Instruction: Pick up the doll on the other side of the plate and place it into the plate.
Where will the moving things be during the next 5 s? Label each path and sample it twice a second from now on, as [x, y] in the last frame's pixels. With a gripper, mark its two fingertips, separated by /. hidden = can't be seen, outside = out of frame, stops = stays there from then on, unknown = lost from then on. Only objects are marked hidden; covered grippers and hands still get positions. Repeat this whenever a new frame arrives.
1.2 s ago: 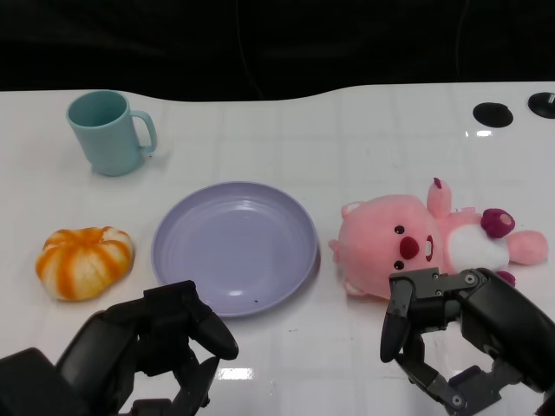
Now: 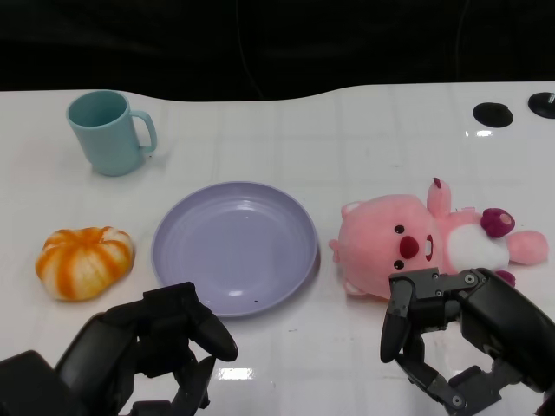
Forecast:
pink plush doll: [427, 246] [427, 246] [427, 246] [427, 246] [427, 246] [427, 246] [428, 239] [427, 229] [422, 226] [420, 227] [422, 223]
left gripper: [213, 357]/[233, 357] [213, 356]/[233, 357] [212, 358]/[233, 358] [217, 359]/[238, 359] [224, 361]/[245, 360] [224, 362]/[247, 362] [222, 368]/[247, 368] [227, 381]/[248, 379] [229, 392]/[246, 389] [227, 385]/[243, 380] [229, 376]/[243, 369]
right gripper: [395, 355]/[385, 360] [395, 343]/[370, 337] [399, 321]/[371, 257] [416, 308]/[394, 224] [437, 296]/[421, 206] [441, 283]/[433, 203] [436, 264]/[433, 202] [434, 248]/[435, 196] [435, 249]/[429, 194] [435, 250]/[424, 192] [436, 245]/[426, 188]

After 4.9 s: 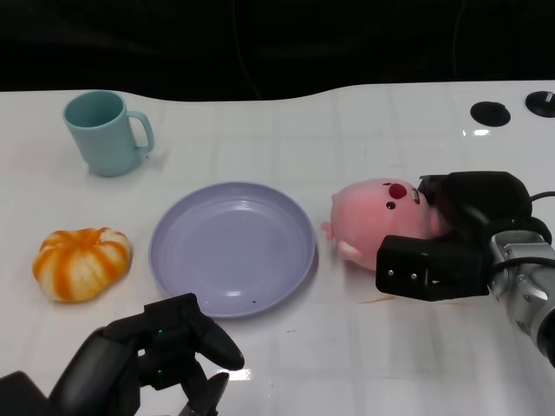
pink plush doll: [420, 226] [416, 207] [382, 182] [317, 197] [251, 212] [239, 230] [240, 235] stops
left gripper: [226, 374]/[240, 366] [235, 382]/[248, 375] [239, 385]/[253, 381] [250, 388]/[264, 383] [262, 390]/[275, 386] [263, 390]/[277, 386] [261, 389]/[275, 386] [260, 385]/[274, 381] [255, 386]/[268, 382] [248, 386]/[263, 383] [240, 382]/[259, 379]
right gripper: [434, 248]/[422, 190] [431, 231]/[421, 175] [405, 205]/[386, 146] [340, 216]/[319, 158] [276, 226]/[251, 170] [249, 224]/[218, 150] [259, 226]/[226, 143] [294, 249]/[264, 188] [362, 288]/[333, 280] [429, 334]/[408, 350] [438, 352]/[423, 367]

